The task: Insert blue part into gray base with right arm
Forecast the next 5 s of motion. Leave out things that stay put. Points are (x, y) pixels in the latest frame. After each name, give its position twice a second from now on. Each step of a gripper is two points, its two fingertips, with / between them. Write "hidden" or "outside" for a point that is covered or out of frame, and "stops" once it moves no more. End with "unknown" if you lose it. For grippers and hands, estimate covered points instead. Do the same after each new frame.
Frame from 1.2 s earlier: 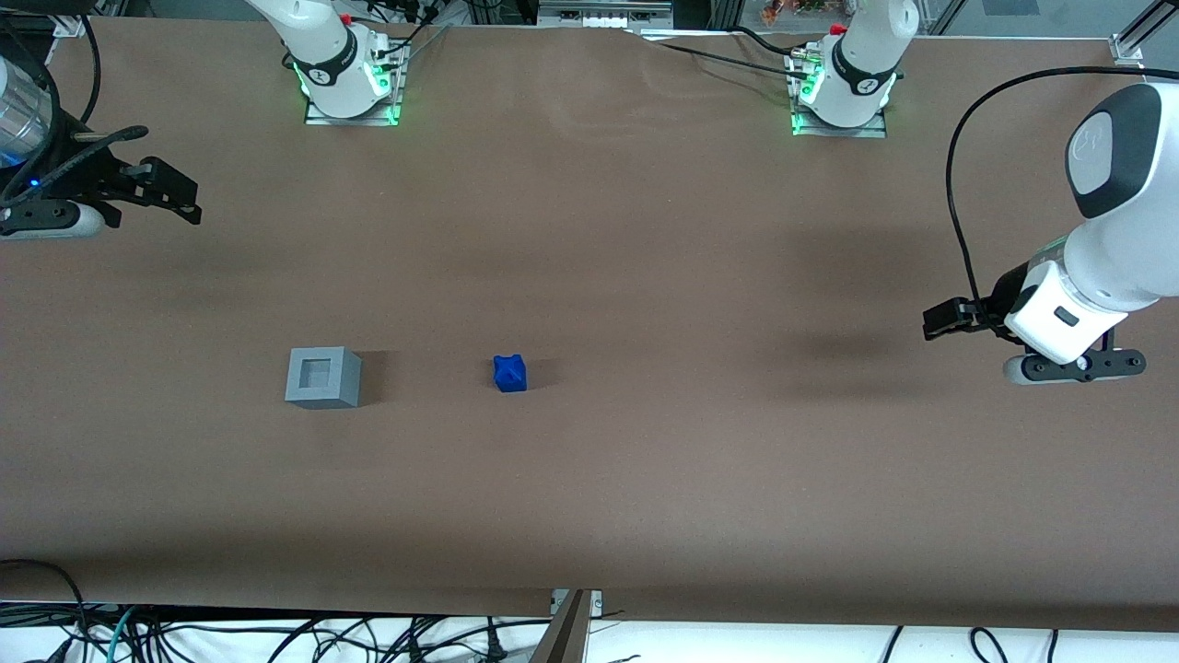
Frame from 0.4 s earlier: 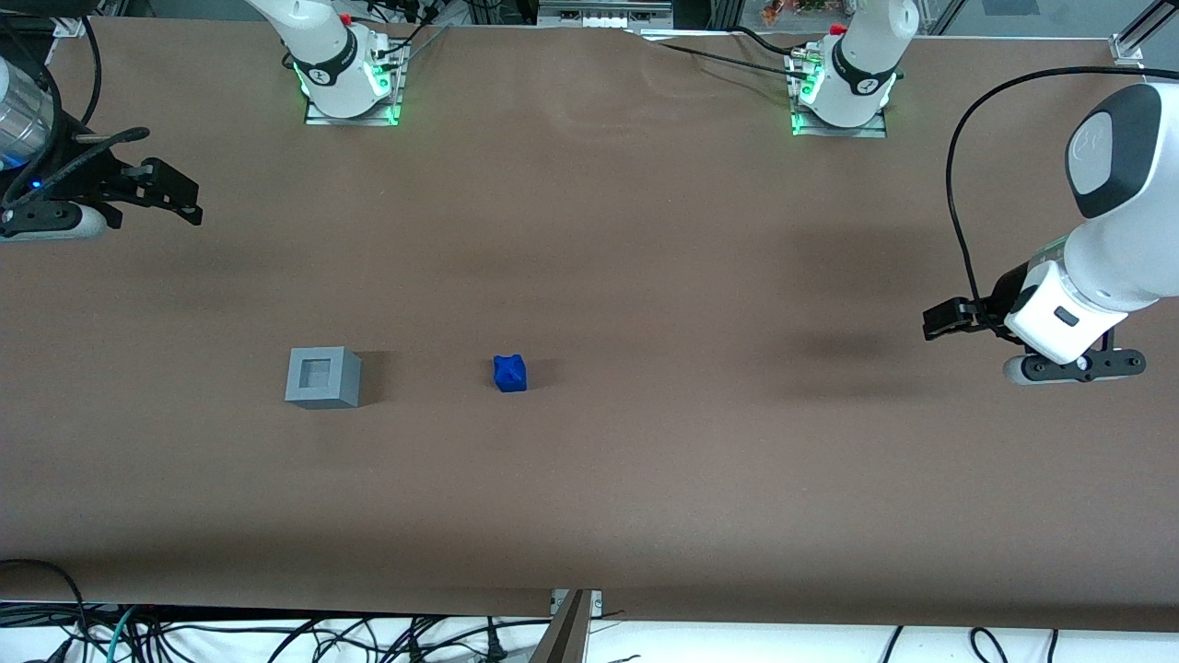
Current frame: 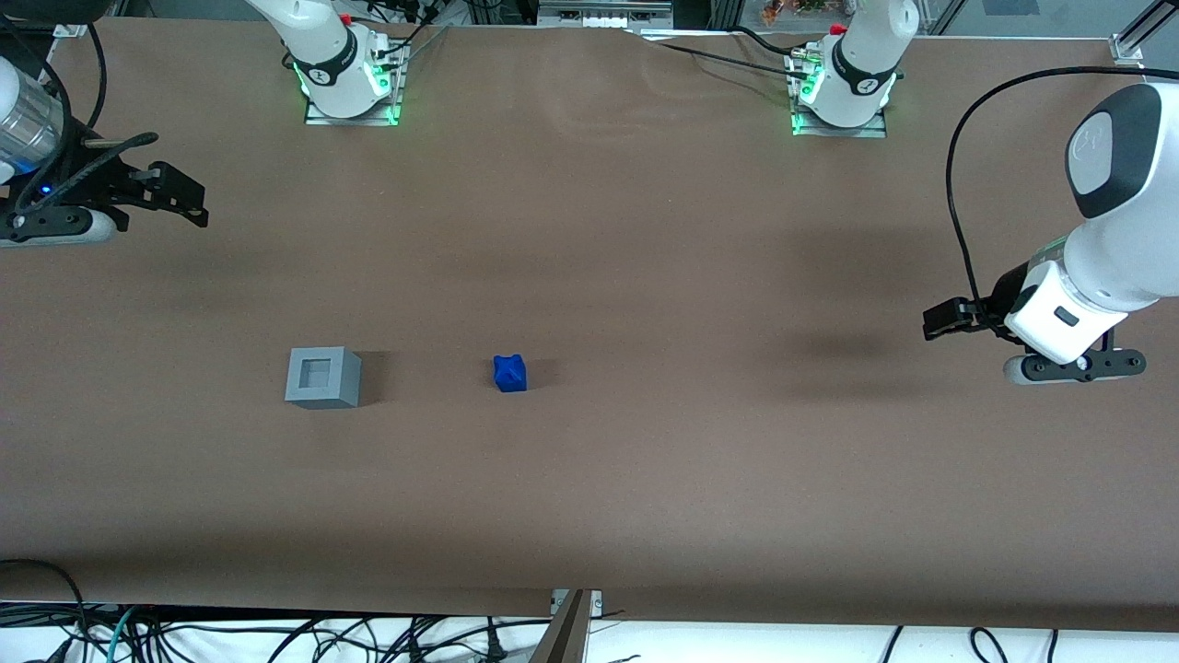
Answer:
small blue part: (510, 372) (510, 372) (510, 372) (510, 372) (510, 372) (510, 372) (510, 372) (510, 372) (510, 372) (510, 372) (444, 380)
gripper: (131, 225)/(203, 221) (136, 228)/(207, 223) (138, 230)/(208, 225) (139, 231)/(210, 226) (139, 231)/(210, 226) (151, 232)/(221, 226) (317, 277)/(380, 272) (470, 338)/(523, 337) (480, 361)/(530, 361) (493, 374)/(529, 374) (438, 382)/(467, 381)

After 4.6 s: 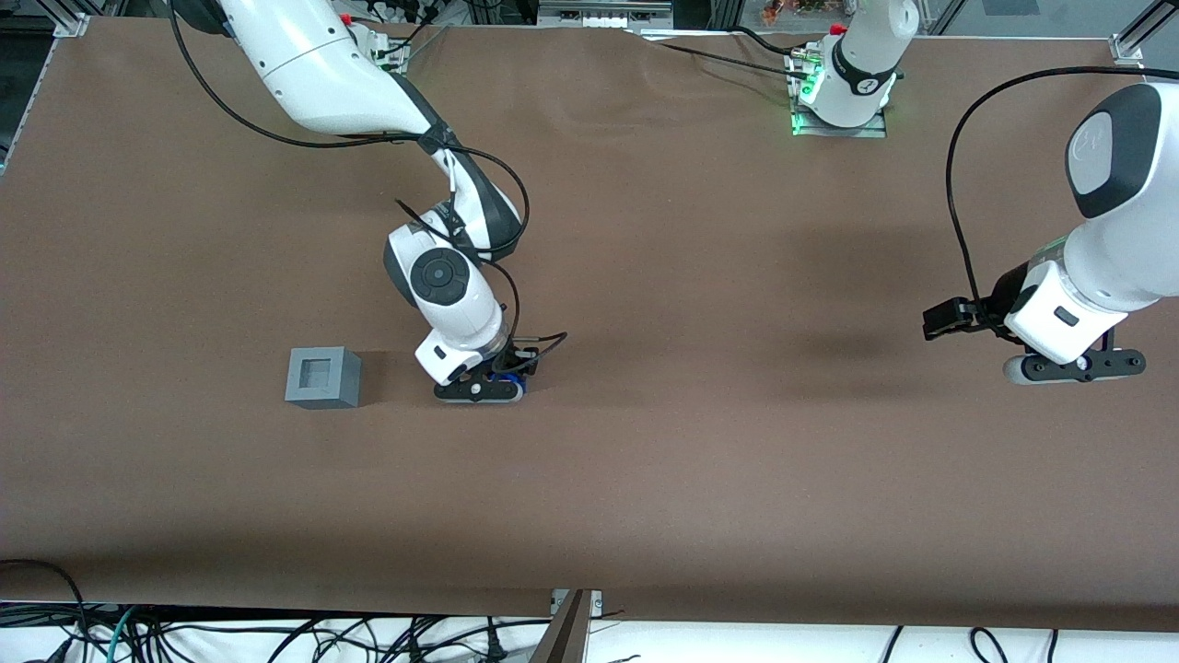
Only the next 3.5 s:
small blue part: (510, 372) (426, 383) (363, 373) (301, 362) (305, 369) stops
gripper: (494, 376)/(522, 376) (409, 381)/(438, 379) (285, 368)/(315, 364) (276, 360)/(305, 358) (286, 369)/(314, 367) (288, 372)/(316, 371) (289, 375)/(317, 374) (267, 374)/(320, 372)

